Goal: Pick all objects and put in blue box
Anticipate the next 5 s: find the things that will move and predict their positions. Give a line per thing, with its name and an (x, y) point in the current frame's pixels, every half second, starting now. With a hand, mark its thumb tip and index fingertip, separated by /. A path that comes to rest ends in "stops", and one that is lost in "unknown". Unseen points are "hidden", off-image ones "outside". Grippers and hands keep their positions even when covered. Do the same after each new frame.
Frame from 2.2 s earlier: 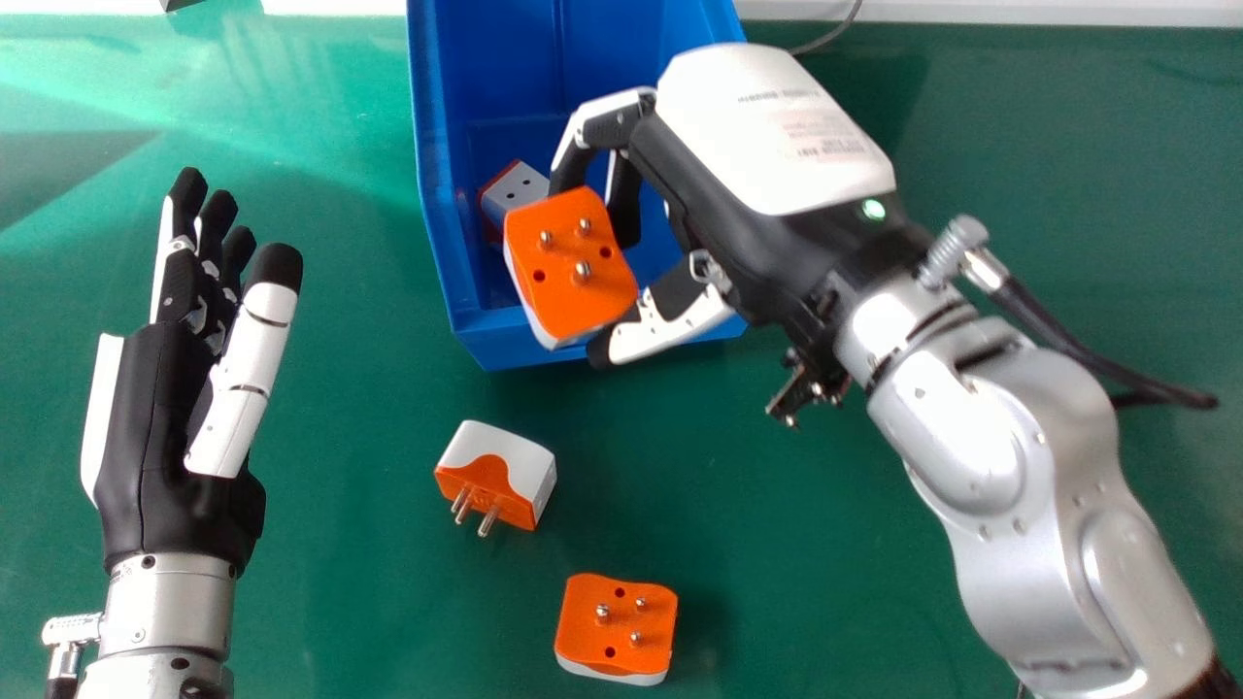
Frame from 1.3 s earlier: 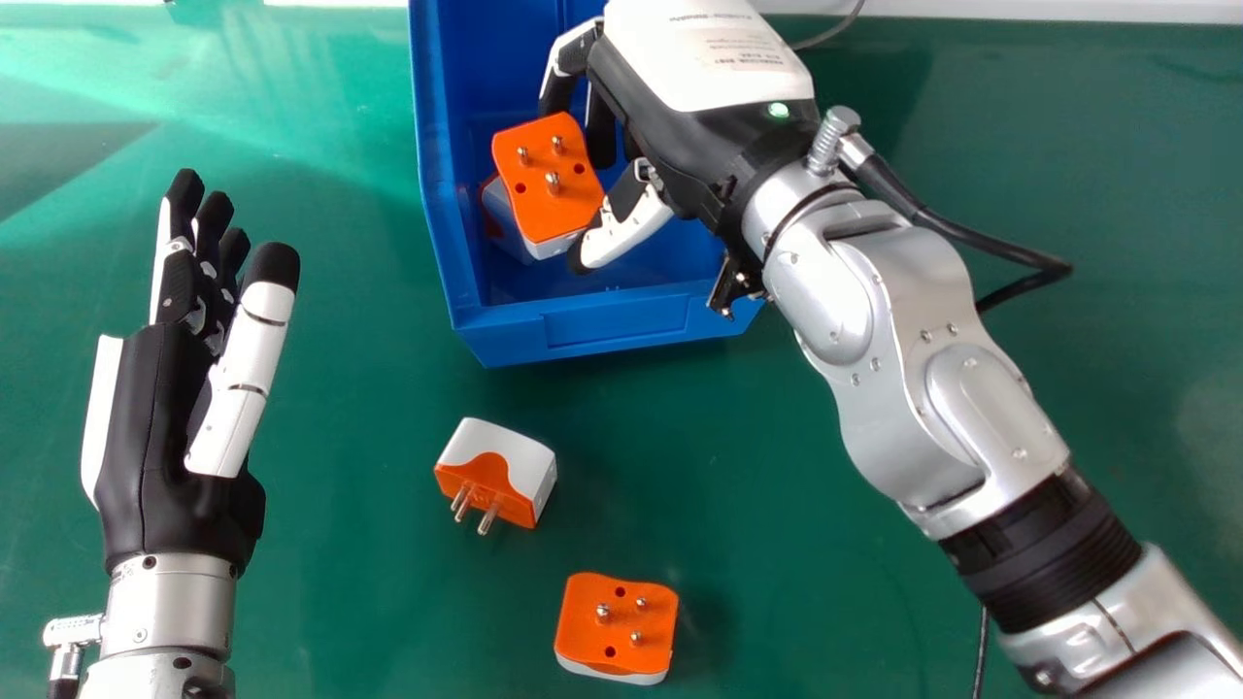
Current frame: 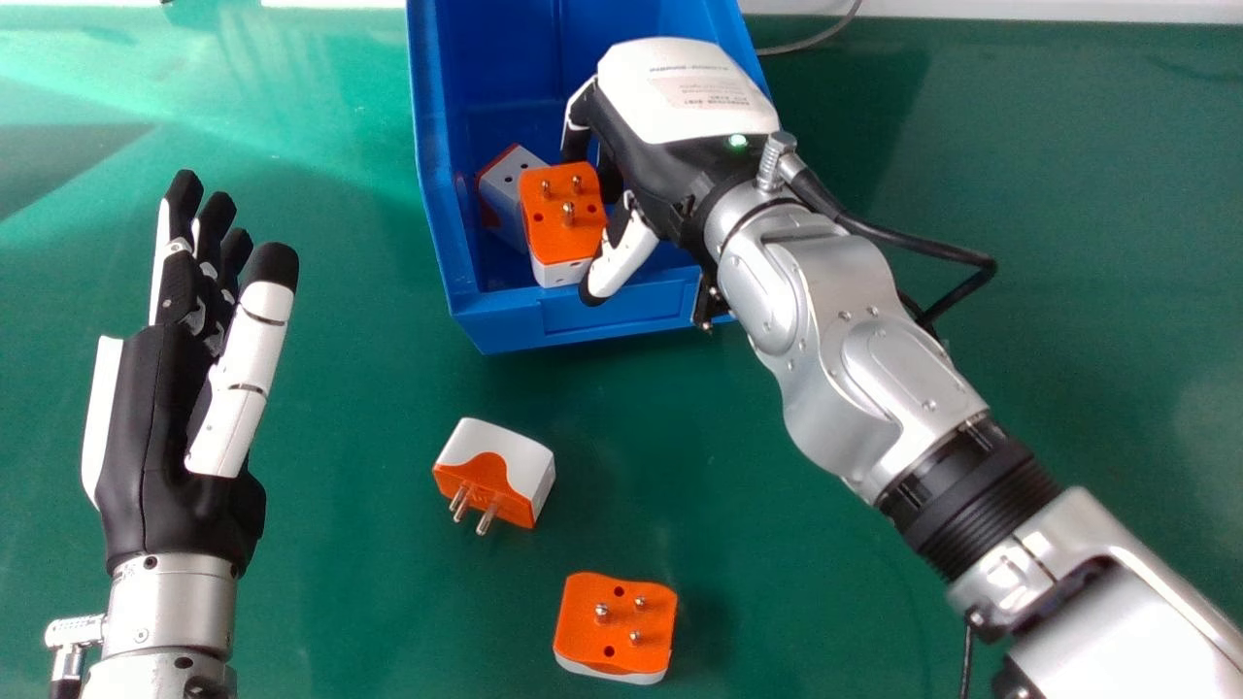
orange and white plug adapter: (563, 223) (573, 205) (559, 178) (559, 167) (589, 183) (585, 170) (587, 170) (590, 171) (592, 159) (624, 172) (634, 174)
orange and white plug adapter: (519, 194) (519, 182) (519, 177) (519, 177) (519, 177) (522, 177) (526, 178) (529, 178) stops
blue plastic bin: (592, 159) (596, 151) (598, 148) (598, 148) (600, 148) (604, 148) (607, 148) stops
right robot hand: (590, 295)/(573, 161) (597, 274)/(586, 144) (586, 250)/(574, 116) (588, 239)/(576, 102) (610, 252)/(604, 123) (604, 236)/(604, 110) (606, 237)/(607, 110) (609, 238)/(611, 112) (603, 223)/(617, 100) (552, 185)/(611, 40) (523, 166)/(602, 5)

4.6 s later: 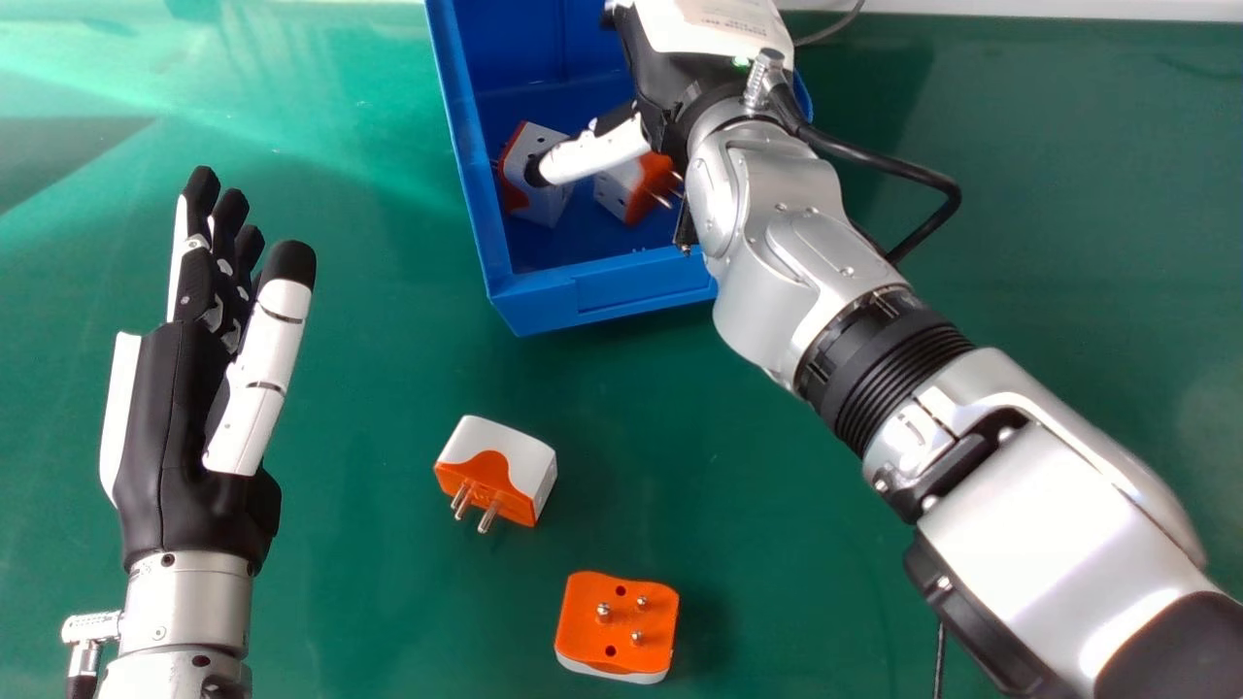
left robot hand: (293, 250)/(204, 177) (293, 249)/(204, 173) (289, 239)/(200, 165) (282, 238)/(190, 161) (279, 244)/(186, 166) (282, 262)/(188, 182) (286, 280)/(191, 198) (287, 290)/(191, 206) (285, 286)/(188, 202) (284, 282)/(184, 198) (284, 276)/(188, 196)
right robot hand: (534, 173)/(608, 19) (519, 163)/(600, 0) (501, 148)/(577, 0) (547, 279)/(589, 19) (577, 394)/(599, 77) (582, 484)/(606, 191) (587, 575)/(613, 304) (593, 639)/(619, 385) (601, 663)/(623, 415) (608, 687)/(627, 445) (653, 697)/(598, 497)

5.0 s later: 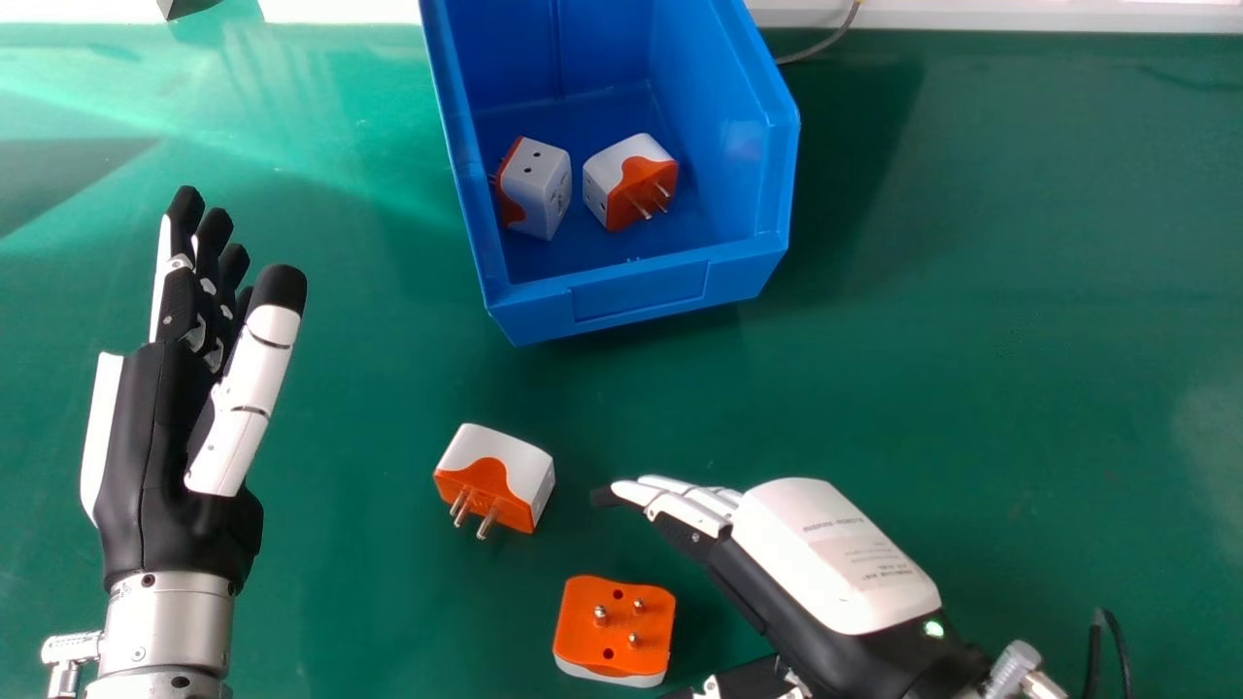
left robot hand: (284, 276)/(188, 196) (284, 274)/(188, 194) (286, 270)/(192, 192) (287, 260)/(196, 181) (289, 250)/(200, 169) (288, 247)/(200, 166) (288, 239)/(200, 157) (289, 230)/(201, 148) stops
right robot hand: (653, 697)/(598, 497) (635, 697)/(604, 499) (641, 697)/(612, 503) (637, 697)/(619, 512) (633, 697)/(625, 520) (630, 693)/(619, 519) (642, 687)/(619, 544) (651, 683)/(625, 562) (656, 680)/(633, 569) (658, 678)/(641, 571) (672, 682)/(656, 573)

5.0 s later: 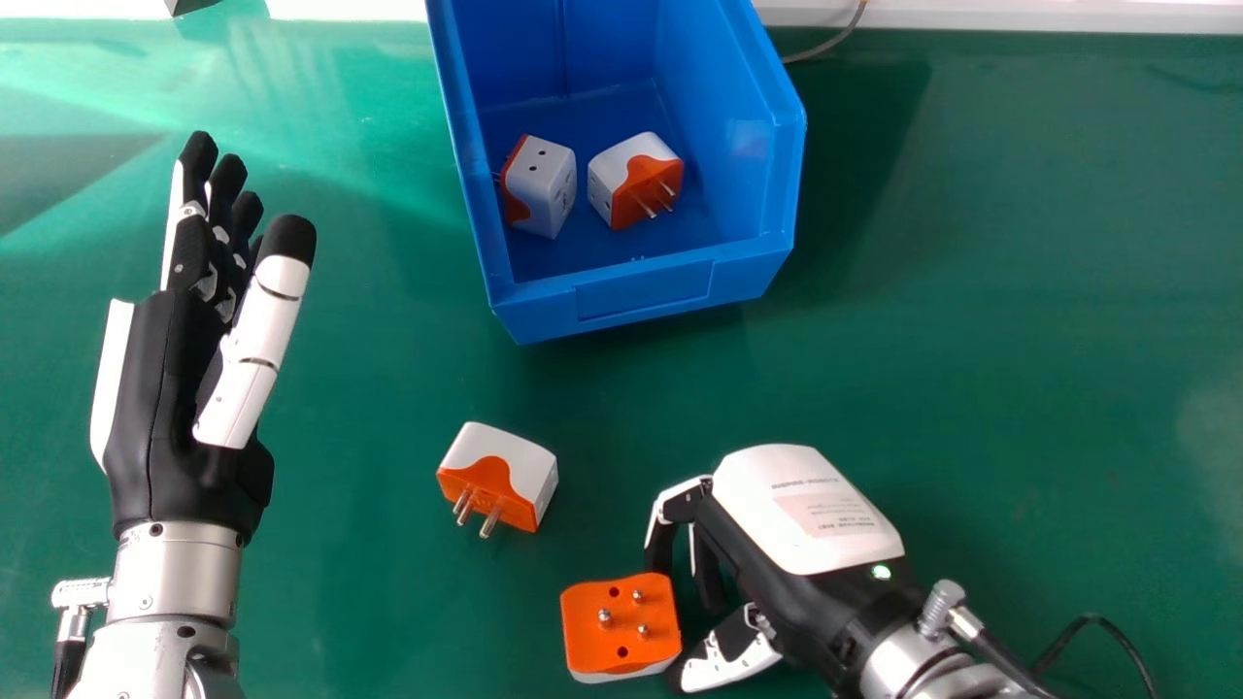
orange and white plug adapter: (621, 627) (606, 623) (612, 609) (622, 603) (629, 605) (629, 609) (629, 612) (629, 612) (629, 612) (629, 612) (639, 592)
left robot hand: (293, 227)/(200, 142) (295, 227)/(204, 144) (294, 226)/(205, 145) (292, 224)/(203, 143) (291, 223)/(202, 141) (290, 222)/(201, 140) (288, 219)/(197, 139) (283, 216)/(195, 134) (279, 210)/(198, 128) (278, 206)/(202, 124) (262, 192)/(192, 113)
right robot hand: (672, 682)/(656, 573) (666, 678)/(649, 571) (667, 660)/(654, 557) (677, 655)/(664, 552) (685, 657)/(667, 550) (684, 660)/(658, 542) (673, 668)/(642, 512) (646, 683)/(619, 482) (620, 695)/(590, 496) (608, 697)/(569, 542) (612, 660)/(587, 534)

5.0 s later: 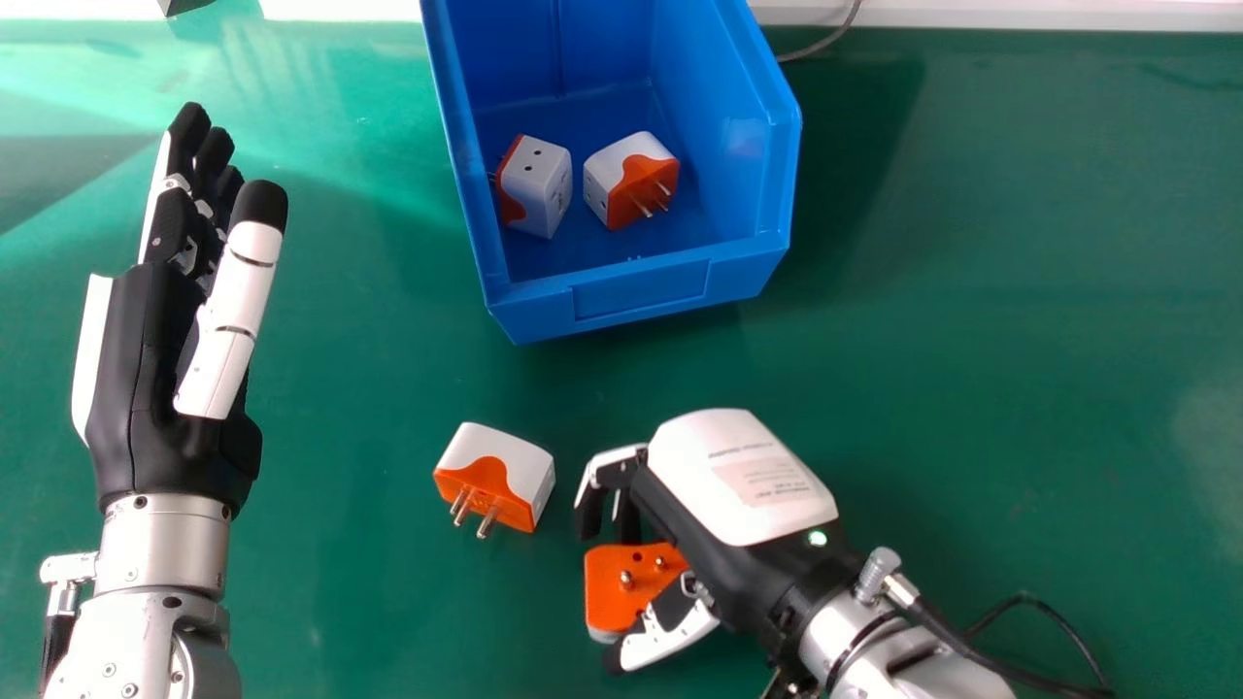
orange and white plug adapter: (639, 592) (649, 557) (648, 553) (645, 540) (645, 523) (645, 466) (645, 381) (638, 300) (621, 227) (604, 153) (595, 137)
right robot hand: (612, 660)/(587, 534) (614, 621)/(602, 511) (609, 617)/(602, 503) (602, 608)/(598, 484) (598, 595)/(594, 460) (592, 540)/(591, 397) (585, 456)/(588, 308) (574, 371)/(581, 225) (559, 285)/(569, 151) (543, 198)/(556, 77) (541, 179)/(547, 67)

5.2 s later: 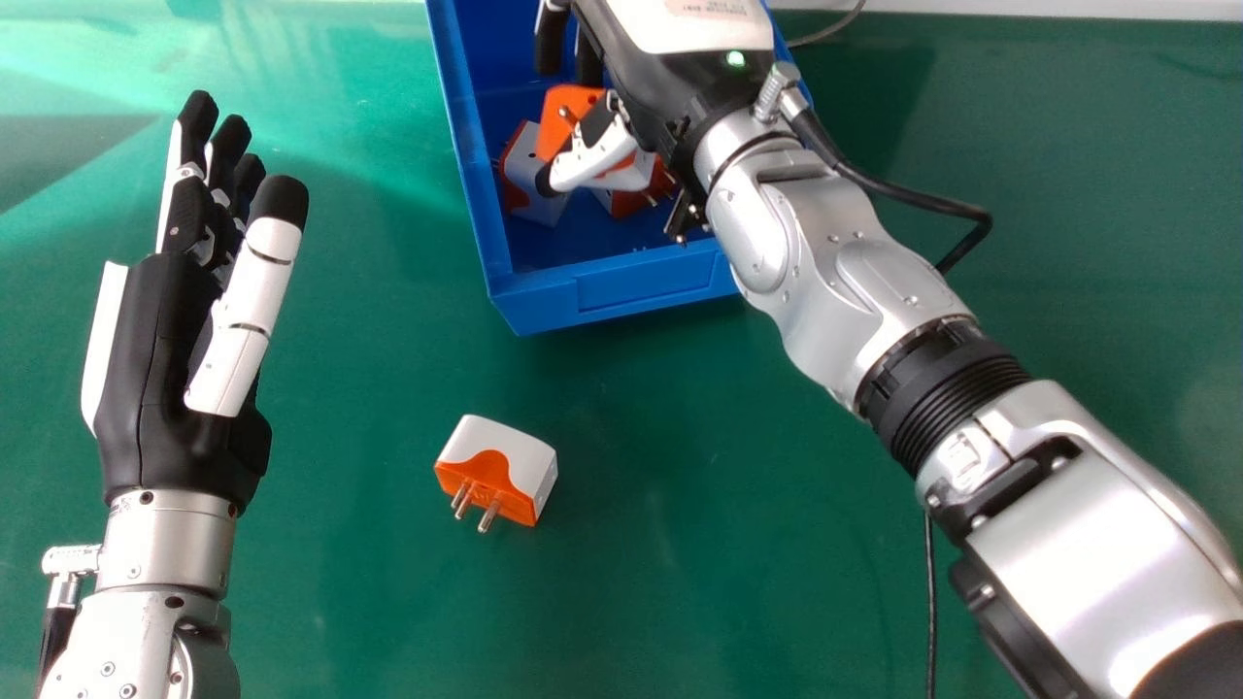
orange and white plug adapter: (596, 140) (612, 157) (618, 163) (625, 169) (607, 190) (587, 210) stops
orange and white plug adapter: (536, 175) (536, 175) (536, 175) (536, 175) (527, 167) (518, 159) stops
left robot hand: (284, 186)/(200, 101) (282, 188)/(198, 103) (275, 186)/(202, 101) (270, 183)/(207, 98) (269, 180)/(205, 94) (269, 176)/(202, 91) (271, 174)/(204, 89) (273, 173)/(209, 89) (267, 177)/(206, 94) (257, 184)/(196, 102) (252, 192)/(193, 110)
right robot hand: (544, 181)/(546, 70) (561, 194)/(567, 83) (572, 203)/(574, 92) (585, 212)/(582, 105) (574, 201)/(595, 110) (555, 186)/(603, 103) (536, 170)/(585, 68) (531, 153)/(574, 26) (535, 229)/(569, 76) (540, 368)/(562, 189) (528, 521)/(531, 331)

